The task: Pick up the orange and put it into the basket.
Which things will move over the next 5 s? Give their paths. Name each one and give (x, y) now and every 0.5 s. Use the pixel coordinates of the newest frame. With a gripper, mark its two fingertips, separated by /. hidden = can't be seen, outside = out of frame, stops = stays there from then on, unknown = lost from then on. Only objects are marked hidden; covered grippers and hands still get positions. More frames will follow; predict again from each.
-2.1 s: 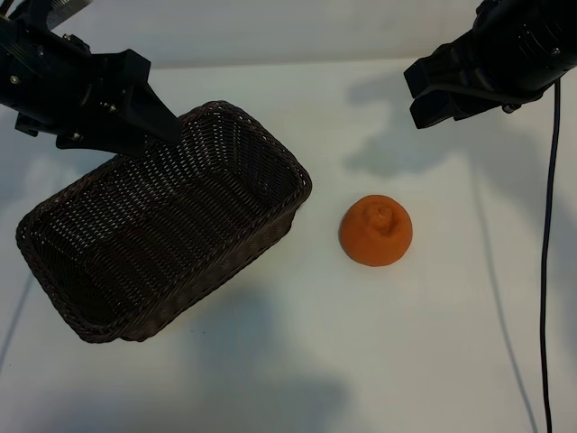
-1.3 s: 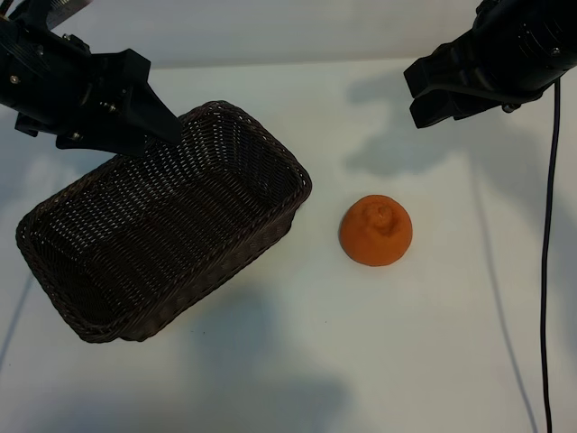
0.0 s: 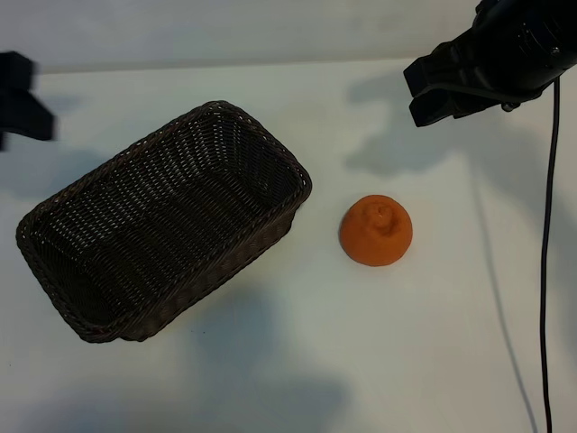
dark brown wicker basket: (164, 222) (164, 222) (164, 222) (164, 222) (169, 220) (178, 218) (186, 217) (185, 227) (168, 226) (184, 185) (198, 184)
robot's left gripper: (2, 137)/(50, 127) outside outside/(24, 249) outside/(35, 244) (24, 277)/(65, 253) (46, 274)/(83, 251) (62, 262)/(73, 254) (55, 251)/(67, 244) (30, 208)/(43, 204) (50, 155)/(62, 152) (68, 141)/(79, 139)

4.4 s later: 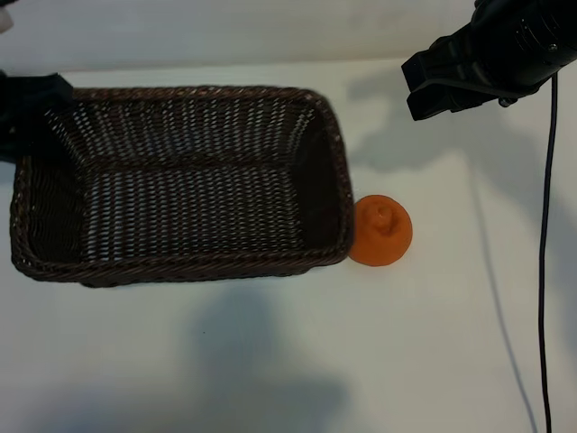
dark brown wicker basket: (182, 185) (197, 184) (211, 183) (223, 183) (223, 188) (224, 193) (228, 196) (235, 197) stops
robot's left gripper: (46, 160)/(59, 157) (67, 143)/(79, 140) (89, 150)/(100, 147) (106, 166)/(116, 162) (107, 172)/(117, 169) (105, 162)/(115, 160) (130, 179)/(138, 176) (131, 180)/(140, 177) (131, 182)/(140, 179) (124, 188)/(138, 183) (111, 195)/(142, 184)

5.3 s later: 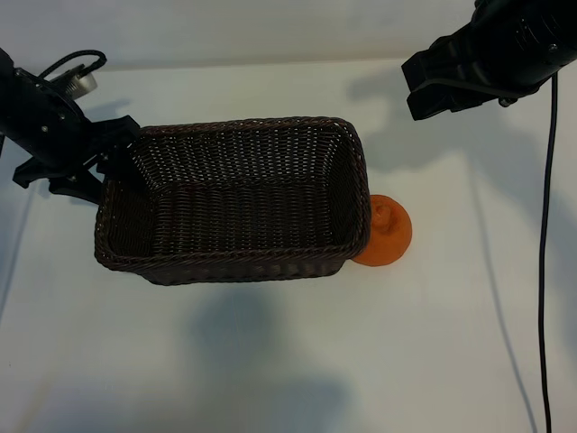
robot's left gripper: (110, 199)/(141, 187) (88, 192)/(120, 180) (50, 149)/(87, 138) (33, 129)/(72, 119) (36, 137)/(75, 127) (56, 156)/(92, 147) (75, 145)/(108, 132) (99, 152)/(129, 138) stops
robot's right gripper: (416, 108)/(448, 102) (416, 108)/(448, 102) (416, 108)/(448, 102) (416, 108)/(448, 102) (416, 108)/(448, 102) (416, 108)/(448, 102) (416, 108)/(448, 102) (416, 108)/(448, 102) (415, 107)/(447, 99) (427, 146)/(456, 134) (416, 184)/(453, 169)

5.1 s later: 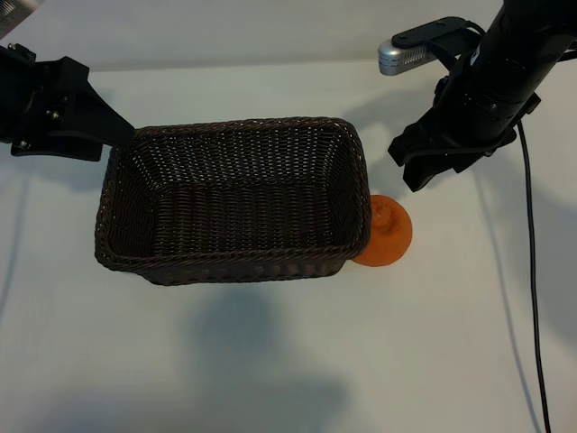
robot's right gripper: (413, 184)/(450, 169) (410, 181)/(448, 166) (394, 173)/(431, 159) (390, 208)/(418, 189) (387, 213)/(406, 188) (387, 223)/(405, 198) (388, 217)/(406, 192) (391, 222)/(408, 196) (385, 237)/(402, 214) (382, 233)/(390, 223) (398, 230)/(399, 229)

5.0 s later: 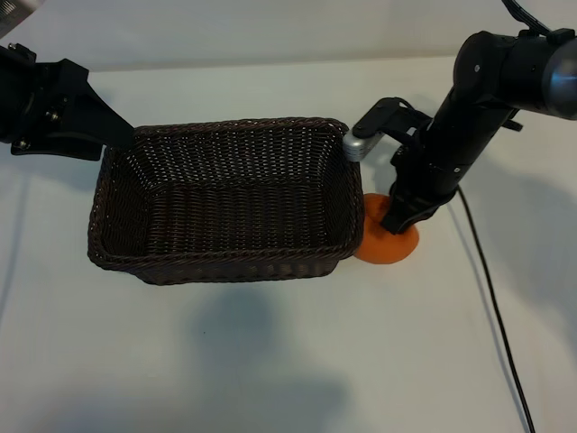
orange: (382, 229) (408, 213) (424, 172) (401, 161) (371, 157) (327, 156) (257, 170) (252, 192) (258, 207) (266, 218) (274, 228)
robot's right gripper: (394, 231)/(395, 229) (424, 210)/(425, 208) (432, 170)/(434, 169) (433, 135)/(435, 134) (411, 132)/(413, 131) (337, 147)/(340, 146) (262, 163)/(264, 161) (255, 188)/(257, 186) (258, 203)/(260, 201) (258, 204)/(261, 201) (246, 214)/(271, 195)

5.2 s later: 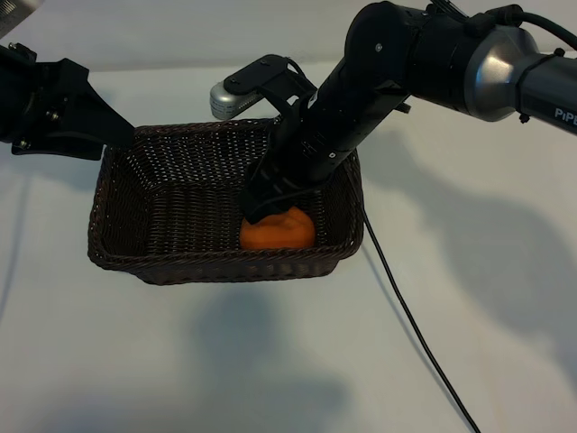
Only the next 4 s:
robot's right gripper: (246, 216)/(271, 198) (246, 196)/(272, 174) (269, 202)/(292, 175) (342, 176)/(365, 154) (426, 108)/(451, 88) (439, 143)/(463, 123) stops

